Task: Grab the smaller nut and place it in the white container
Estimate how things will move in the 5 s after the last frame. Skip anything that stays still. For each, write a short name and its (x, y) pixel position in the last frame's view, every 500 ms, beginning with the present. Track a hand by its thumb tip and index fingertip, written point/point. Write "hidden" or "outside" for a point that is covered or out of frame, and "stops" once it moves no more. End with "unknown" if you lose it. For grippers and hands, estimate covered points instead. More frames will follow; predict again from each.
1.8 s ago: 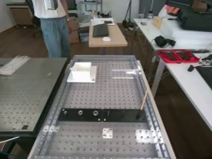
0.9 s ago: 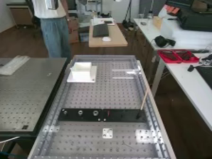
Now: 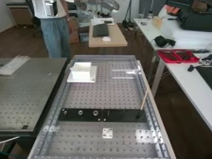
five-fingered robot hand: (95, 4)/(114, 1) (94, 15)/(122, 9) (77, 42)/(105, 42) (65, 67)/(93, 67) (58, 84)/(86, 82) (60, 99)/(71, 94) (60, 103)/(68, 100) (61, 103)/(68, 100) (62, 103)/(69, 100) (63, 106)/(68, 103) (63, 109)/(68, 106)
human hand in black glove on the left: outside outside (43, 3)/(49, 2) (40, 9)/(47, 7) (37, 16)/(44, 14) (37, 22)/(44, 20) (37, 24)/(44, 22) (38, 25)/(45, 23) (39, 26)/(45, 24) (39, 28)/(45, 26) (39, 30)/(45, 28)
bare human hand on the right: (69, 30)/(70, 34) (68, 30)/(70, 34) (68, 30)/(69, 33) (66, 29)/(68, 33) (60, 31)/(62, 35) (56, 32)/(58, 36) stops

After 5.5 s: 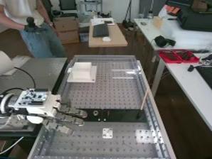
five-fingered robot hand: (63, 112)/(68, 109) (63, 112)/(68, 110) (64, 113)/(68, 111) (64, 113)/(68, 111) (65, 108)/(69, 106) (68, 87)/(73, 85) (73, 74)/(77, 71) (77, 70)/(81, 68) (82, 66)/(86, 65) (84, 64)/(92, 61) (86, 55)/(96, 50)
human hand in black glove on the left: (40, 32)/(46, 30) (40, 32)/(46, 31) (40, 33)/(46, 31) (41, 33)/(46, 31) (41, 29)/(46, 27) (45, 22)/(50, 20) (49, 18)/(54, 16) (51, 18)/(56, 16) (53, 18)/(58, 16) (54, 17)/(59, 14) outside
bare human hand on the right: (54, 32)/(58, 36) (55, 33)/(58, 36) (55, 33)/(58, 37) (55, 33)/(58, 37) (54, 33)/(57, 37) (54, 33)/(57, 36) (54, 31)/(57, 35) (55, 29)/(59, 32) (56, 26)/(60, 30) (64, 26)/(69, 30) (82, 30)/(89, 30)

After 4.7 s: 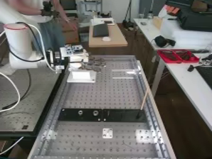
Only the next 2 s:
five-fingered robot hand: (85, 63)/(95, 60) (87, 50)/(97, 44) (83, 46)/(108, 43) (82, 43)/(109, 40) (81, 41)/(109, 39)
bare human hand on the right: (69, 27)/(75, 30) (92, 32)/(99, 30) stops

